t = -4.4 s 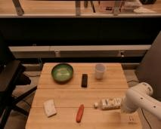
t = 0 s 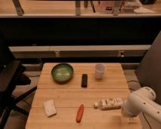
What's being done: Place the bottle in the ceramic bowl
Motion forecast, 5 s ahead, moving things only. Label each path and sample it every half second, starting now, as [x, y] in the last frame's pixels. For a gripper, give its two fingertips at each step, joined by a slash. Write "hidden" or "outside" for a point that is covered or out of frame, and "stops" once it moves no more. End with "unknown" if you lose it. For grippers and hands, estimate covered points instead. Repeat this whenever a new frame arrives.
clear plastic bottle with white cap: [110, 104] [110, 104] [110, 104] [110, 104] [110, 104] [110, 104] [111, 104] [112, 104] [112, 100] [111, 95] [110, 91]
robot's right gripper: [124, 115]/[123, 113] [126, 116]/[120, 102] [126, 113]/[116, 93] [119, 110]/[109, 93] [117, 112]/[108, 96] [118, 109]/[111, 97] [115, 105]/[114, 103] [116, 102]/[115, 100] [116, 98]/[115, 97] [115, 93]/[114, 92] [114, 89]/[114, 88]

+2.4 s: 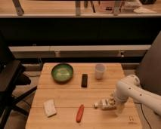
clear plastic bottle with white cap: [110, 104] [111, 104] [112, 104] [112, 101] [111, 96] [110, 91] [109, 88] [106, 84] [103, 82] [100, 80] [96, 78]
robot's right gripper: [118, 110]/[111, 96] [115, 106]/[113, 102] [116, 102]/[115, 101] [116, 99]/[115, 97] [116, 94]/[115, 93] [115, 90]/[114, 89] [113, 86]/[112, 85] [110, 83]/[110, 82] [107, 80]/[106, 79] [103, 78]/[102, 77] [100, 77]/[100, 76]

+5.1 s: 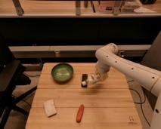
clear plastic bottle with white cap: [96, 78] [91, 76] [87, 75] [83, 74] [80, 73] [77, 72] [75, 70] [73, 69] [71, 68] stops
robot's right gripper: [99, 76]/[98, 75] [95, 74]/[95, 73] [91, 72]/[90, 72] [87, 71]/[86, 70] [83, 70]/[82, 69] [80, 69]/[79, 68] [77, 68]/[77, 67] [75, 67]/[74, 66] [74, 66]/[73, 65] [73, 66]/[73, 65] [73, 65]/[72, 64]

